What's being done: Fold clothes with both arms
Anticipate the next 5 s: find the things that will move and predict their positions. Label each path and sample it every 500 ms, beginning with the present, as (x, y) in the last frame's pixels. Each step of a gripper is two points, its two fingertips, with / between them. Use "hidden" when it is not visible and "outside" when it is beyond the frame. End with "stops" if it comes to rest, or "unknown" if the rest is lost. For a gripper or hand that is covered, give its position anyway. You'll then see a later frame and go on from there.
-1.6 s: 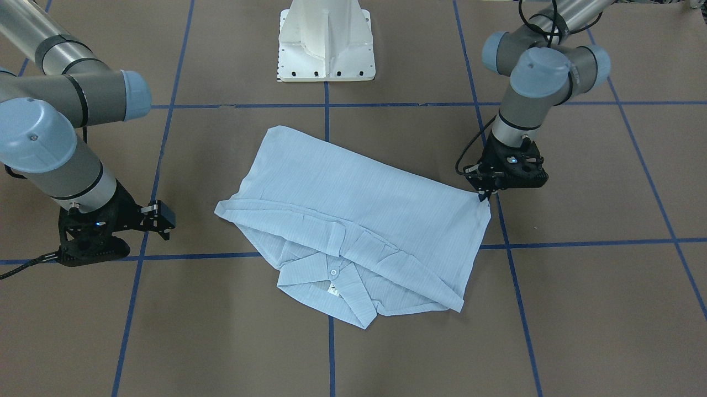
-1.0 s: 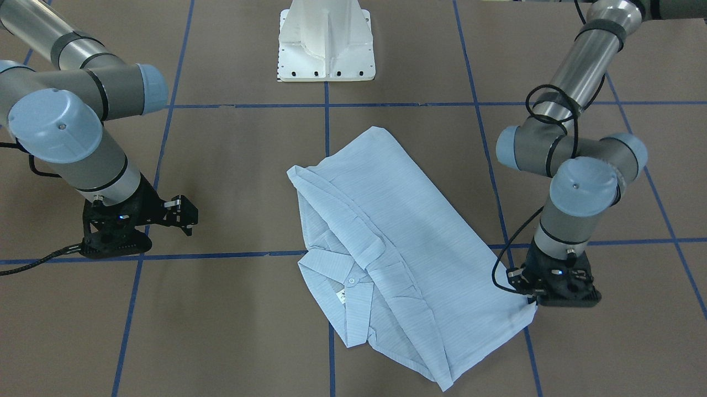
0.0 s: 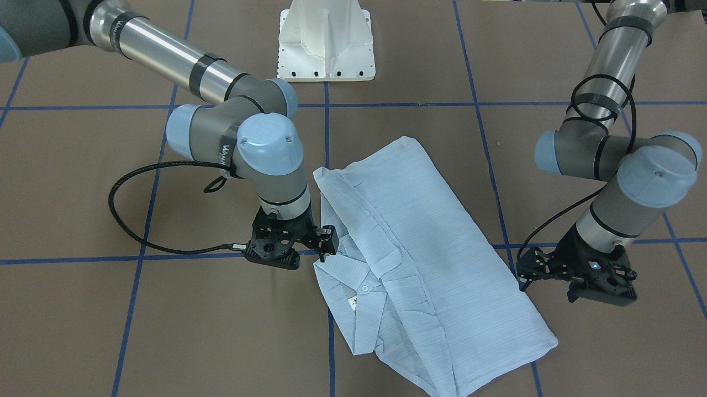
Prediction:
light blue shirt: (423, 273) (423, 273) (423, 273) (423, 273) (423, 273) (388, 262) (345, 247) (322, 240) stops
robot's left gripper: (567, 299)/(522, 288) (562, 288)/(518, 280) (564, 285)/(520, 277) (565, 285)/(522, 276) (565, 284)/(522, 276) (562, 283)/(519, 275) (557, 282)/(514, 274) (549, 278)/(507, 269) (533, 270)/(491, 260) (531, 265)/(490, 254) (532, 262)/(492, 252)
robot's right gripper: (320, 258)/(278, 250) (341, 264)/(308, 252) (345, 269)/(315, 258) (344, 267)/(317, 258) (333, 264)/(329, 262) (310, 238)/(308, 238) (250, 205)/(248, 205) (235, 199)/(221, 196) (251, 189)/(210, 186) (303, 162)/(264, 165) (302, 153)/(268, 160)

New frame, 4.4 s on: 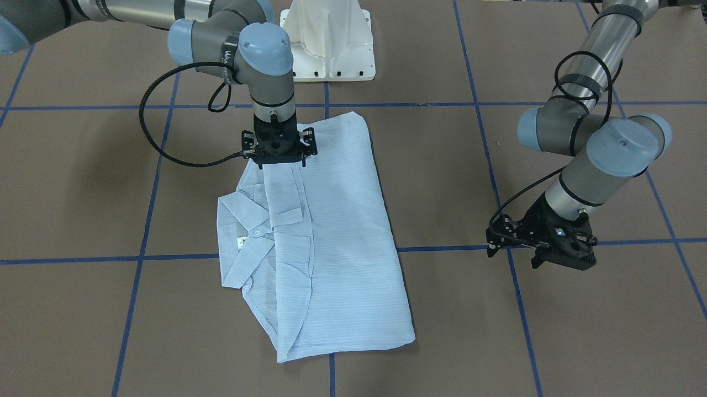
robot's left gripper: (531, 265)/(490, 254) (532, 263)/(492, 252) (532, 262)/(492, 251) (532, 262)/(492, 251) (531, 261)/(491, 251) (528, 260)/(488, 250) (526, 260)/(486, 249) (525, 259)/(485, 248) (519, 256)/(480, 246) stops
robot's right gripper: (301, 165)/(262, 168) (303, 152)/(268, 160) (299, 157)/(266, 166) (293, 160)/(265, 168) (280, 164)/(274, 166) (252, 161)/(244, 164) (223, 161)/(202, 167) (252, 162)/(214, 172) (294, 175)/(258, 185) (283, 178)/(249, 189) (271, 183)/(238, 194)

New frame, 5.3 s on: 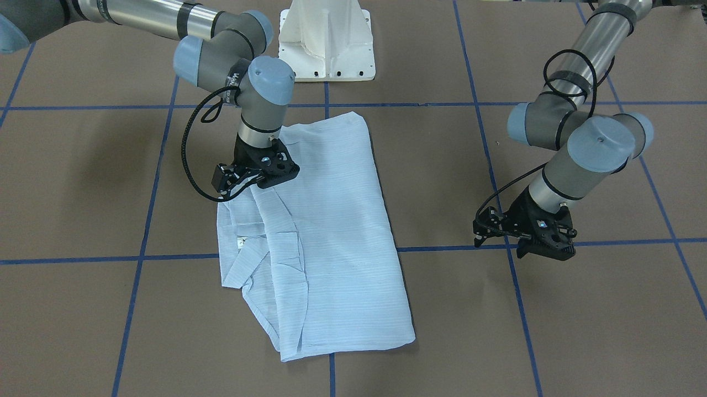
robot's left gripper: (516, 255)/(477, 245) (515, 254)/(476, 244) (514, 254)/(476, 244) (513, 253)/(475, 243) (512, 253)/(473, 242) (512, 252)/(473, 242) (512, 252)/(473, 242) (510, 252)/(471, 241) (509, 251)/(471, 241) (480, 234)/(442, 222) (419, 170)/(385, 159)
robot's right gripper: (260, 187)/(226, 199) (218, 196)/(181, 210) (225, 195)/(186, 208) (288, 211)/(250, 222) (304, 229)/(268, 239) (299, 232)/(264, 242) (291, 233)/(256, 244) (258, 242)/(221, 254) (184, 253)/(142, 270) (188, 248)/(142, 264) (195, 204)/(150, 210)

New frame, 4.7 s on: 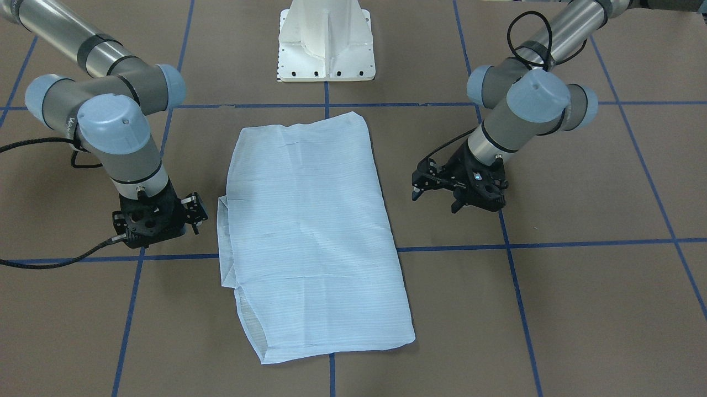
robot's left gripper: (451, 211)/(415, 199) (399, 141)/(365, 133) (383, 116)/(351, 114) (377, 116)/(348, 117) (378, 125)/(349, 127) (371, 129)/(347, 130) (363, 130)/(348, 131) (355, 130)/(355, 130) stops
robot's right gripper: (194, 232)/(149, 244) (199, 183)/(159, 186) (218, 165)/(185, 164) (226, 162)/(194, 161) (227, 162)/(195, 160) (227, 161)/(194, 160) (227, 161)/(194, 160) (229, 157)/(198, 153) (247, 143)/(224, 132) (284, 136)/(265, 122) (285, 139)/(267, 125)

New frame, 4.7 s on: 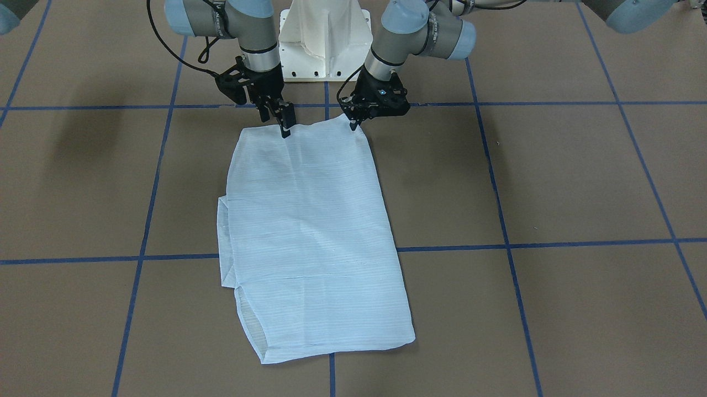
light blue shirt: (313, 239) (313, 239) (313, 239) (313, 239) (313, 239) (313, 236) (313, 231) (314, 227) (312, 211) (309, 192) (307, 181)
robot's left gripper: (353, 130)/(353, 130) (353, 129)/(352, 129) (352, 129)/(352, 129) (352, 128)/(352, 128) (353, 129)/(352, 129) (353, 129)/(352, 129) (351, 127)/(351, 127) (344, 110)/(344, 110) (340, 73)/(340, 73) (350, 69)/(349, 69) (359, 122)/(358, 122)
robot's right gripper: (286, 137)/(267, 123) (284, 140)/(267, 127) (281, 142)/(265, 129) (280, 144)/(265, 131) (283, 145)/(269, 133) (281, 144)/(276, 139) (279, 145)/(278, 144) (280, 130)/(280, 129) (275, 77)/(275, 77) (277, 68)/(277, 67) (285, 111)/(284, 111)

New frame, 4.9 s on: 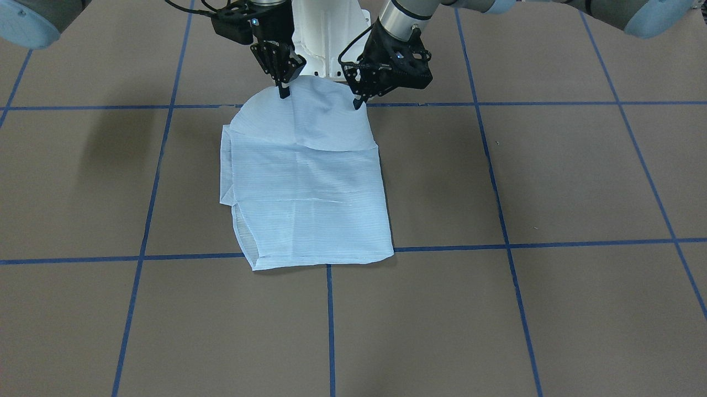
light blue shirt: (307, 179) (308, 188) (309, 198) (309, 206) stops
robot's left gripper: (357, 109)/(357, 109) (361, 155)/(361, 155) (368, 191)/(368, 191) (376, 209)/(375, 209) (404, 210)/(369, 208) (396, 200)/(357, 197) (397, 207)/(359, 205) (419, 218)/(379, 209) (437, 219)/(397, 206) stops
robot's right gripper: (284, 99)/(284, 99) (284, 153)/(283, 153) (288, 204)/(287, 204) (294, 217)/(287, 213) (298, 220)/(268, 208) (293, 219)/(257, 205) (303, 219)/(265, 209) (321, 224)/(282, 221) (329, 225)/(294, 224) (337, 235)/(309, 229) (325, 235)/(316, 232)

